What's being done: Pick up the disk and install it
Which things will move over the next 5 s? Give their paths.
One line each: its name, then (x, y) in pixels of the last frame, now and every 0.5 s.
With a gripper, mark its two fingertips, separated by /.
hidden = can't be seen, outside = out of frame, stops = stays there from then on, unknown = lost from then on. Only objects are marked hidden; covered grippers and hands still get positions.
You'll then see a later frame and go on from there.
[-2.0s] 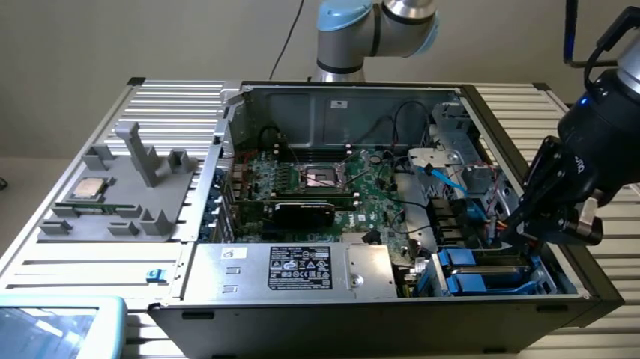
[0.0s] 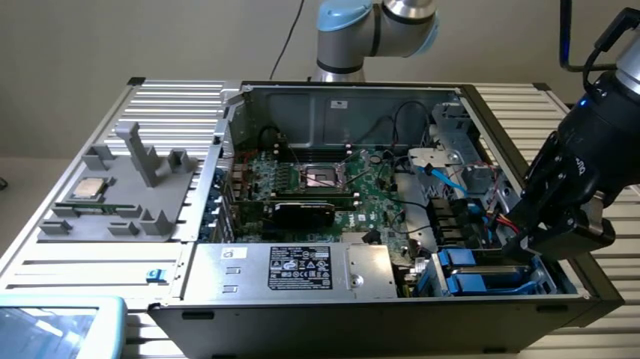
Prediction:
gripper: (514, 255)/(513, 230) (515, 257)/(514, 228) (516, 258)/(514, 223) (515, 252)/(514, 217) (512, 244)/(512, 209) (511, 236)/(511, 201) (512, 228)/(513, 193) (520, 221)/(520, 185) stops

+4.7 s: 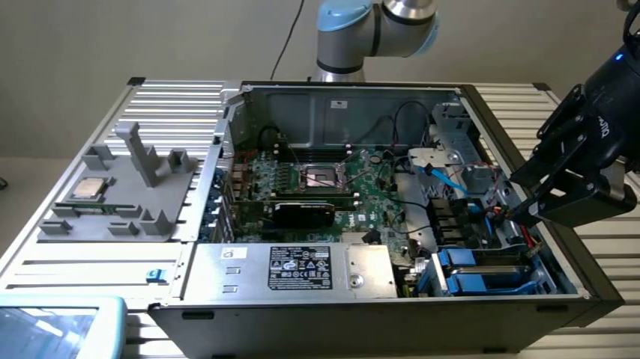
gripper: (520, 220)/(521, 184) (521, 223)/(521, 187) (523, 233)/(523, 195) (526, 243)/(526, 203) (527, 246)/(522, 204) (527, 247)/(521, 205) (530, 249)/(519, 206) (533, 252)/(517, 207) (537, 254)/(517, 209) (547, 256)/(522, 211) (548, 257)/(522, 212)

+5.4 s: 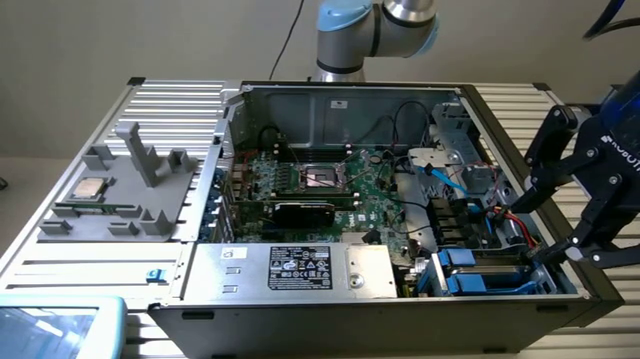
gripper: (550, 259)/(522, 214) (553, 262)/(523, 216) (561, 264)/(528, 219) (564, 267)/(530, 221) (570, 272)/(535, 226) (575, 278)/(539, 231) (572, 279)/(538, 231) (570, 279)/(538, 230) (570, 284)/(540, 234) (567, 285)/(539, 235) (560, 282)/(532, 233)

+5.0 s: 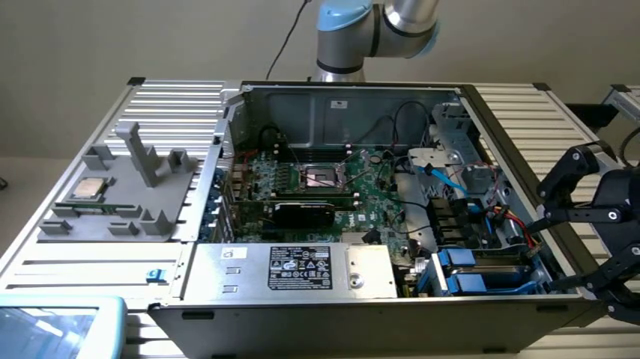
gripper: (560, 282)/(532, 233) (556, 280)/(526, 232) (556, 280)/(526, 232) (559, 276)/(529, 228) (559, 282)/(530, 234) (555, 288)/(526, 241) (550, 291)/(522, 245) (550, 291)/(522, 244) (546, 284)/(519, 238) (548, 283)/(520, 238) (544, 278)/(518, 234)

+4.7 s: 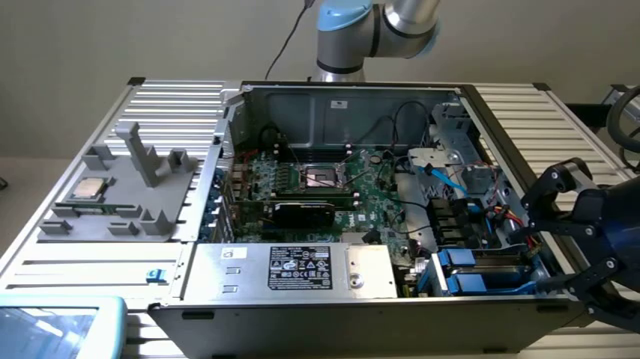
gripper: (546, 281)/(520, 235) (542, 279)/(516, 235) (540, 281)/(515, 237) (540, 281)/(515, 237) (540, 280)/(515, 237) (536, 276)/(516, 241) (535, 275)/(516, 242) (531, 272)/(516, 246) stops

